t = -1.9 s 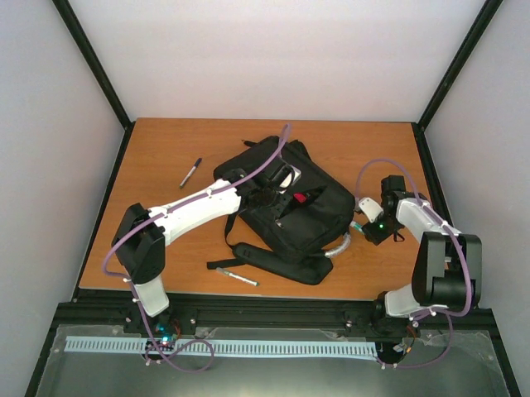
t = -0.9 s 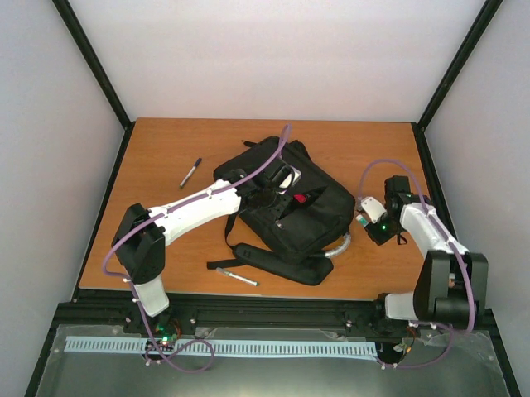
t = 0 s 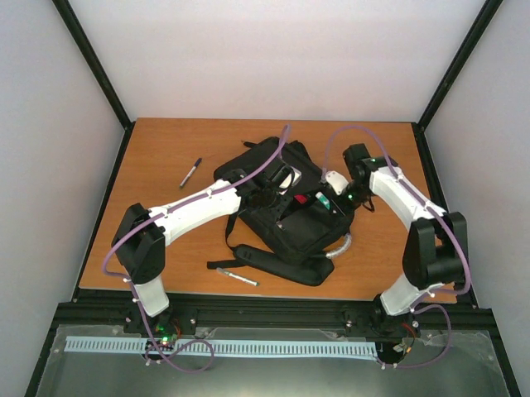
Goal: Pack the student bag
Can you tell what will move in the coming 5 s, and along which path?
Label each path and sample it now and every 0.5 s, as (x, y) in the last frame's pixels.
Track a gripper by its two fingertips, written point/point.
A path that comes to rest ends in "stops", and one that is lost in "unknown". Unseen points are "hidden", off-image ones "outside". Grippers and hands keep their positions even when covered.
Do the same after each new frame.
left gripper: (288, 205)/(291, 201) (288, 205)/(291, 201) (288, 205)/(291, 201) (288, 205)/(291, 201) (288, 205)/(291, 201) (288, 206)/(292, 201) (285, 213)/(293, 198) (270, 217)/(279, 195) (244, 227)/(247, 203) (221, 251)/(228, 233) (219, 272)/(231, 260)
right gripper: (326, 208)/(331, 204) (322, 208)/(327, 203) (319, 207)/(323, 203) (315, 206)/(319, 201) (314, 201)/(318, 196) (317, 201)/(318, 193) (327, 203)/(324, 194) (336, 222)/(331, 212) (340, 233)/(333, 221) stops

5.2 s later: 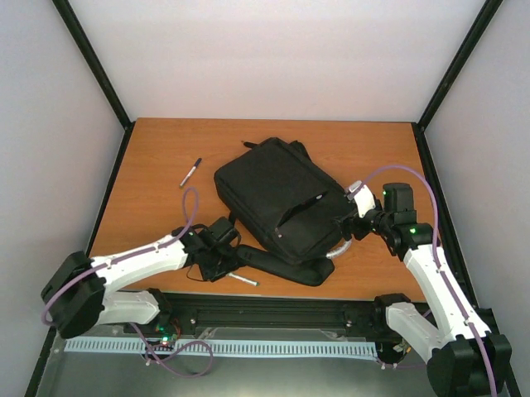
white marker with green end: (238, 276) (238, 276) (234, 273) (234, 273) (234, 265) (234, 253) (254, 211) (273, 179) (284, 172) (298, 176) (326, 185)
left gripper: (225, 275)/(237, 265) (229, 274)/(236, 268) (228, 269)/(233, 266) (230, 271)/(235, 268) (231, 263)/(236, 259) (232, 253)/(238, 248) (253, 212)/(255, 205) (272, 181)/(272, 173) (283, 173)/(282, 166) (279, 184)/(280, 170) (273, 205)/(278, 180)
right gripper: (341, 232)/(334, 220) (341, 232)/(334, 220) (341, 232)/(334, 220) (341, 232)/(334, 220) (341, 231)/(334, 220) (341, 231)/(334, 219) (330, 204)/(321, 192) (315, 191)/(305, 178) (296, 196)/(289, 186) (305, 197)/(303, 191) (337, 204)/(336, 197)

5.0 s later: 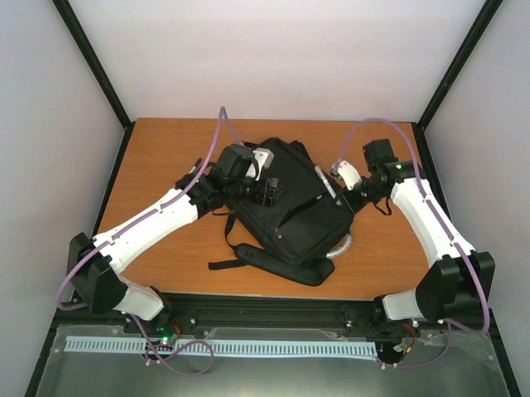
black backpack: (285, 208) (285, 208) (284, 207) (279, 204) (277, 202) stops
white marker with green end: (328, 185) (331, 214) (323, 219) (310, 213) (305, 212) (304, 214) (304, 216) (298, 210) (288, 195) (284, 193) (283, 192)
left gripper: (272, 206)/(278, 180) (276, 220)/(284, 199) (271, 230)/(280, 209) (266, 233)/(274, 210) (261, 233)/(269, 210) (255, 232)/(262, 209) (249, 232)/(255, 209) (246, 234)/(251, 210) (245, 237)/(249, 214) stops
right gripper: (339, 204)/(338, 198) (341, 227)/(343, 222) (333, 229)/(337, 226) (322, 224)/(325, 220) (316, 223)/(319, 220) (316, 226)/(319, 222) (316, 228)/(319, 224) (309, 221)/(312, 218) (297, 208)/(300, 204) (294, 206)/(296, 201) (296, 207)/(295, 198)

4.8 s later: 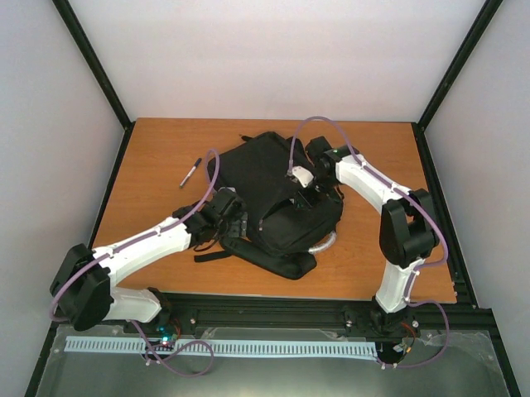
black backpack: (277, 200) (277, 200) (274, 198) (274, 198) (278, 197) (289, 195) (296, 194) stops
white marker with blue cap: (190, 173) (190, 173) (190, 173) (190, 173) hidden hidden (190, 173) (190, 173) (193, 172) (191, 173) (192, 187)
left gripper: (244, 237)/(247, 213) (243, 240)/(245, 217) (242, 235)/(244, 211) (241, 206)/(239, 184) (239, 177)/(234, 161) (232, 171)/(228, 153) (221, 168)/(218, 149) (205, 172)/(201, 154) (190, 178)/(201, 174) (190, 179)/(197, 178) (191, 195)/(197, 193)
right gripper: (296, 208)/(296, 198) (296, 205)/(293, 196) (295, 201)/(291, 193) (311, 205)/(305, 195) (327, 207)/(320, 198) stops

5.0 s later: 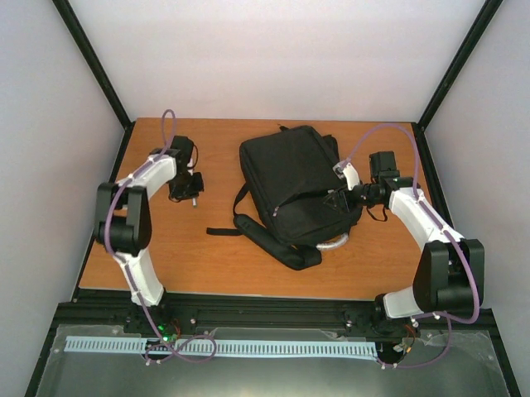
white marker with blue cap: (192, 189) (227, 178) (249, 168) (268, 157) (285, 152) (305, 159) (313, 177) (318, 199) (314, 202) (306, 190) (304, 187)
left gripper: (191, 196)/(197, 194) (228, 191)/(230, 186) (251, 181)/(252, 176) (270, 171)/(270, 166) (276, 174)/(278, 165) (269, 191)/(276, 172) (266, 203)/(272, 182) (264, 214)/(267, 193) (263, 219)/(265, 198) stops
right gripper: (329, 206)/(323, 197) (329, 190)/(322, 179) (315, 186)/(305, 176) (296, 186)/(285, 178) (293, 179)/(290, 173) (313, 183)/(311, 177) (322, 198)/(322, 193) (327, 217)/(330, 212) (323, 218)/(327, 214) (314, 203)/(318, 199) (315, 201)/(315, 193)

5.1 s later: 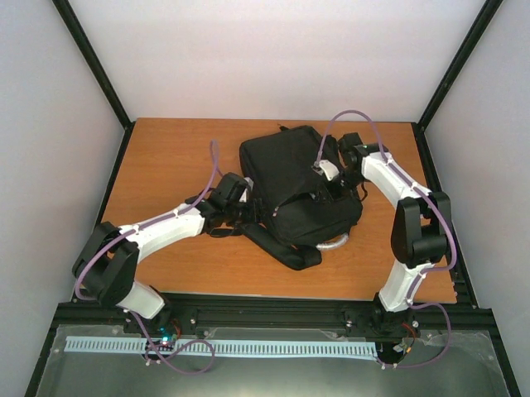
black backpack: (296, 194) (296, 194) (295, 195) (295, 195) (295, 195) (293, 197) (289, 201) (285, 204) stops
left gripper: (260, 222)/(263, 201) (258, 225)/(260, 204) (261, 224)/(262, 206) (264, 223)/(263, 208) (267, 221)/(265, 210) (266, 220)/(264, 212) (263, 219)/(261, 213) stops
right gripper: (316, 202)/(315, 193) (315, 199)/(311, 191) (312, 207)/(308, 199) (309, 216)/(305, 206) (306, 224)/(302, 214) (299, 227)/(295, 218) (290, 226)/(284, 218) (280, 228)/(275, 220) (276, 227)/(271, 220) (274, 224)/(270, 218) (275, 222)/(271, 216)

